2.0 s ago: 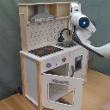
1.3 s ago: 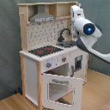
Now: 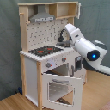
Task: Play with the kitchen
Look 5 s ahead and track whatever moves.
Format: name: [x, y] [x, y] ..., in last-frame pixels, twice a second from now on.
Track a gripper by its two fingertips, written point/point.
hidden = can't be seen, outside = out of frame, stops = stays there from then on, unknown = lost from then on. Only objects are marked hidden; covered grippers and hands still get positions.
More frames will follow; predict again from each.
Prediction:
gripper: [66, 29]/[69, 38] [64, 39]/[69, 46] [63, 48]/[69, 53] [61, 58]/[68, 60] [57, 70]/[65, 70] [57, 76]/[64, 76] [56, 81]/[63, 82] [56, 84]/[62, 87] [57, 84]/[62, 88] [59, 83]/[63, 89] [62, 83]/[65, 89]

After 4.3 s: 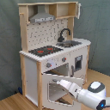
white oven door with window: [62, 93] [62, 93] [62, 93] [62, 93] [62, 91] [61, 90] [61, 89] [60, 87] [58, 86] [57, 85] [56, 84]
gripper: [58, 83]/[63, 88] [60, 83]/[64, 89] [65, 81]/[68, 88] [69, 79]/[72, 87] [71, 74]/[74, 82] [69, 72]/[74, 78] [66, 71]/[72, 77] [64, 72]/[70, 77] [61, 71]/[67, 76] [58, 70]/[65, 74] [56, 69]/[63, 72]

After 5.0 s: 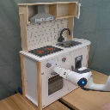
gripper: [56, 69]/[63, 72] [55, 69]/[62, 71] [55, 69]/[63, 70] [56, 67]/[63, 66] [57, 65]/[64, 63] [59, 63]/[66, 60] [60, 61]/[66, 59] [60, 61]/[66, 58] [60, 62]/[66, 59] [62, 61]/[64, 60] [63, 60]/[63, 60]

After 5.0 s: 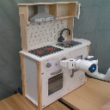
gripper: [63, 60]/[63, 60] [63, 60]/[63, 60] [63, 60]/[63, 60] [63, 60]/[63, 60] [63, 60]/[63, 60] [63, 60]/[63, 60] [63, 60]/[63, 60] [61, 57]/[65, 64] [64, 58]/[67, 64] [64, 56]/[68, 62] [65, 55]/[68, 60]

